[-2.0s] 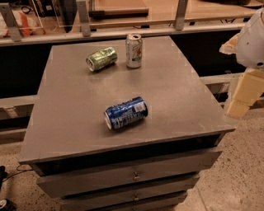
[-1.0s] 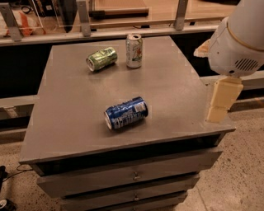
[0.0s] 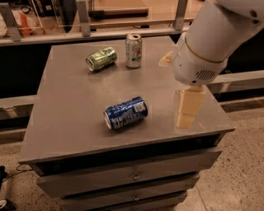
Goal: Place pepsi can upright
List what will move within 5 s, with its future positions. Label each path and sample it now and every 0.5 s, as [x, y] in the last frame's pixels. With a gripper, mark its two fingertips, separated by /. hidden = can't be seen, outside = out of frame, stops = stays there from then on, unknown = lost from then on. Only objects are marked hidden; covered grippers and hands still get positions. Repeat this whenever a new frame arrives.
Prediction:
blue Pepsi can: [126, 113] [126, 113] [126, 113] [126, 113] [126, 113] [126, 113] [126, 114] [126, 115] [127, 113] [132, 95] [137, 85]
robot gripper: [182, 132]/[160, 63] [165, 133]/[142, 69] [149, 134]/[125, 74] [137, 136]/[112, 78] [133, 138]/[110, 82] [130, 141]/[107, 86] [125, 139]/[106, 89] [121, 133]/[110, 100] [120, 130]/[111, 100] [121, 111]/[116, 81] [125, 97]/[126, 68]

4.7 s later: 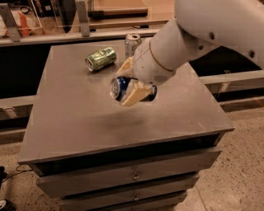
blue Pepsi can: [133, 89] [139, 83] [146, 76] [149, 79] [150, 82] [150, 84] [151, 86] [151, 88] [152, 89] stops
robot gripper: [122, 104]/[118, 74] [127, 93]/[130, 65] [132, 82]/[142, 56] [135, 81]/[149, 60] [137, 81]/[153, 64] [138, 82]/[155, 66] [139, 83]/[157, 69] [139, 84]/[158, 71] [140, 85]/[159, 73] [140, 86]/[160, 74] [140, 87]/[161, 75]

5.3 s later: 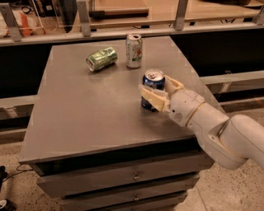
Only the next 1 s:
robot gripper: [139, 88]/[162, 76] [140, 99]/[172, 74] [141, 110]/[182, 73]

